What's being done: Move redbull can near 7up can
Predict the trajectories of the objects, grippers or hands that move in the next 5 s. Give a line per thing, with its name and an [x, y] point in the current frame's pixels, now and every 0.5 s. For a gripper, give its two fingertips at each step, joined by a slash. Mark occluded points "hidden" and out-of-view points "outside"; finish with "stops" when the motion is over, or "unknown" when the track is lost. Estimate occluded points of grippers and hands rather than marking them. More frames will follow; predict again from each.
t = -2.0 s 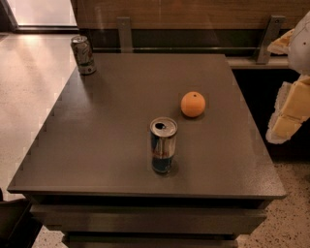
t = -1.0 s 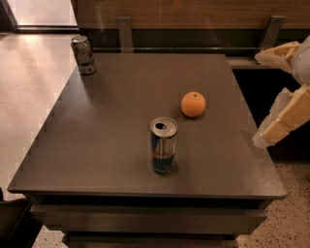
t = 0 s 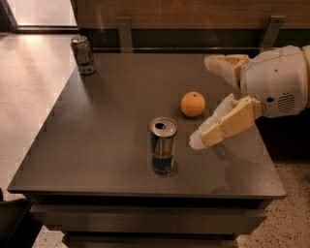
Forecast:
blue and silver Red Bull can: [163, 145] [163, 145] [163, 145] [163, 145] [163, 145] [163, 146] [163, 145] [163, 145] [163, 141] [163, 136] [170, 109]
robot gripper: [193, 143]/[206, 62] [176, 149]/[196, 72] [159, 155]/[185, 83] [146, 160]/[177, 93] [140, 165]/[174, 99] [132, 164]/[168, 107] [130, 147]/[152, 115] [131, 144]/[148, 117] [131, 140]/[147, 115] [131, 136]/[147, 111] [137, 109]/[153, 85]

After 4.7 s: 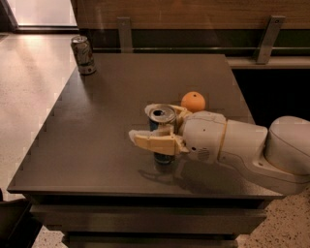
blue and silver Red Bull can: [163, 134] [171, 98] [173, 62] [161, 39] [149, 26] [139, 20] [130, 20] [122, 25] [114, 32] [110, 43] [108, 43]
robot gripper: [131, 135]/[147, 109] [138, 96]/[154, 74] [141, 55]/[158, 40] [130, 30]/[149, 17] [121, 15]/[139, 5] [112, 9]/[130, 1] [105, 11]/[122, 2] [98, 17]/[114, 6] [91, 26]/[107, 14] [88, 37]/[102, 25] [86, 38]/[100, 26]

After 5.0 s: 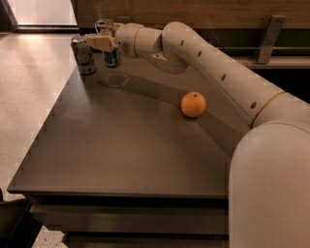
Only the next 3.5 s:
blue and silver Red Bull can: [108, 43] [109, 45] [109, 47] [109, 52] [108, 56] [107, 59] [105, 60] [104, 60]
robot gripper: [86, 38]/[100, 26] [88, 40]/[101, 28] [89, 43]/[101, 31] [89, 47]/[101, 36] [88, 51]/[100, 41] [88, 54]/[99, 44] [86, 54]/[98, 44] [84, 55]/[96, 44]

